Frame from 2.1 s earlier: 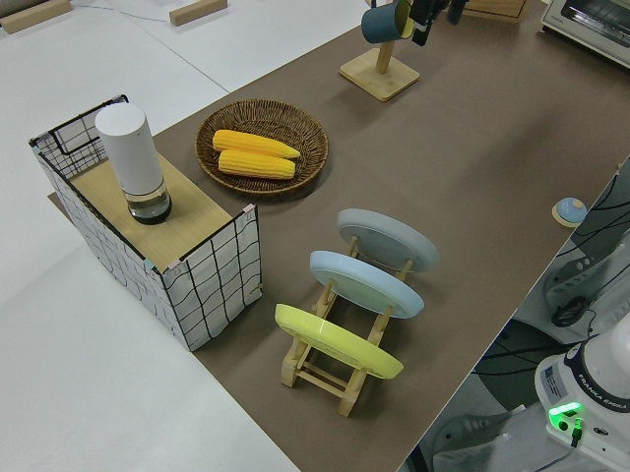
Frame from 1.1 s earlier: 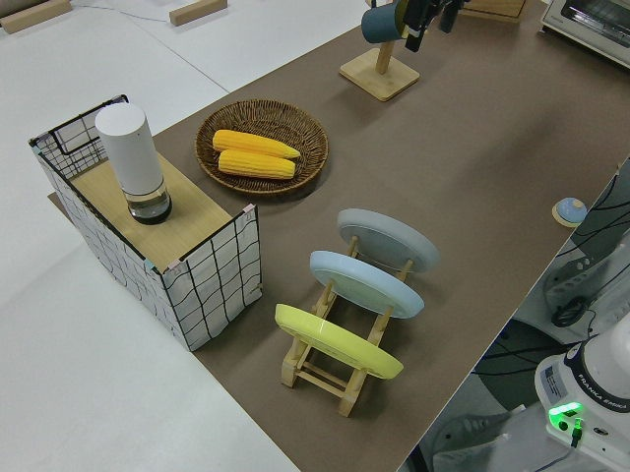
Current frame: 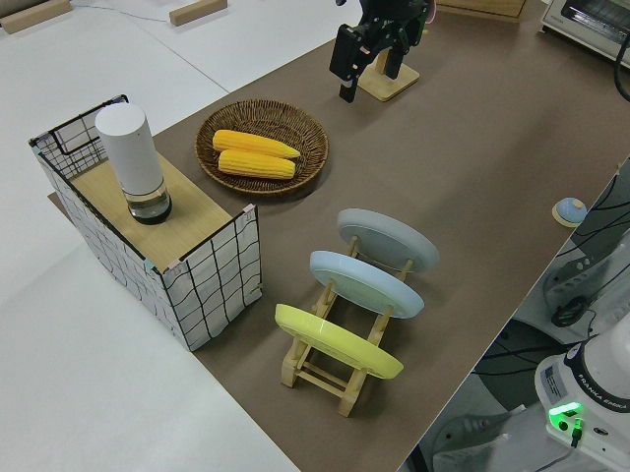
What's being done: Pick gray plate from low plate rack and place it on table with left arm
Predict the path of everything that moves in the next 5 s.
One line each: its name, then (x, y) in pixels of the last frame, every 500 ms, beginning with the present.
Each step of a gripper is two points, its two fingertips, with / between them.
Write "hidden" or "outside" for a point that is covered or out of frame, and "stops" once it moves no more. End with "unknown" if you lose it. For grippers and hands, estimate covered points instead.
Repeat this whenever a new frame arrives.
gray plate: (388, 241) (388, 241) (388, 241) (388, 241) (388, 241) (388, 241) (388, 241) (389, 240) (391, 238) (396, 224) (416, 197)
black robot gripper: (348, 101)/(391, 78) (348, 129)/(390, 105) (348, 156)/(389, 132) (349, 183)/(388, 159) (349, 207)/(388, 184) (351, 224)/(388, 201) (352, 240)/(388, 218) (359, 240)/(384, 225) (369, 235)/(378, 228) (376, 216)/(383, 211) (395, 190)/(402, 184)

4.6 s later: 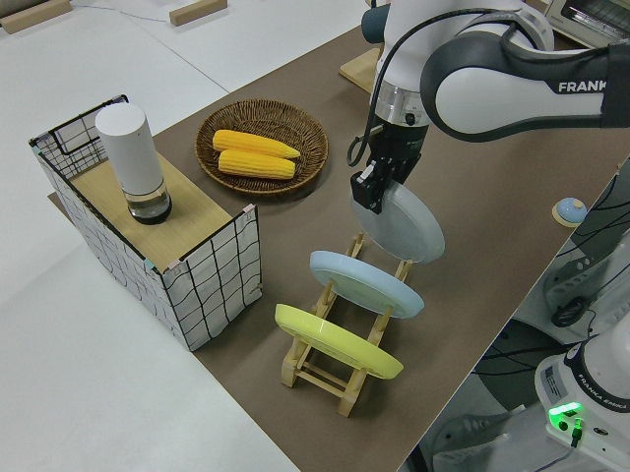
gray plate: (398, 220) (421, 191) (444, 161) (461, 143) (466, 148) (470, 153) (471, 162) (466, 177) (462, 183) (457, 186) (452, 190)
black robot gripper: (377, 212)/(384, 206) (400, 184)/(406, 179) (423, 156)/(429, 151) (440, 140)/(446, 135) (444, 147)/(450, 141) (449, 153)/(455, 147) (451, 163)/(457, 156) (448, 177)/(454, 171) (445, 182)/(451, 176) (437, 184)/(451, 173) (426, 186)/(454, 167)

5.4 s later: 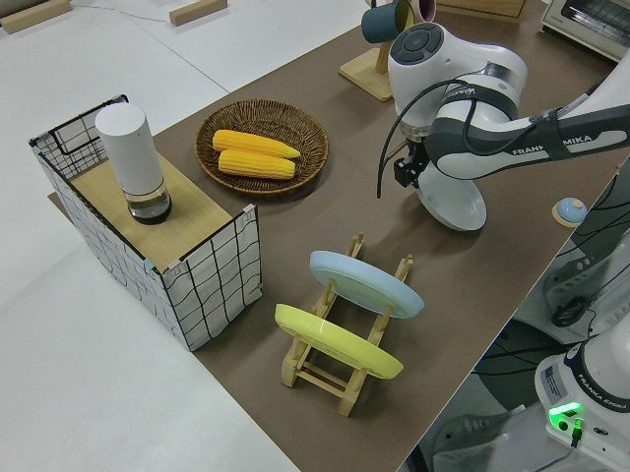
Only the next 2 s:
black robot gripper: (417, 188)/(456, 162) (401, 159)/(439, 132) (386, 132)/(424, 104) (383, 110)/(423, 87) (379, 88)/(423, 70)

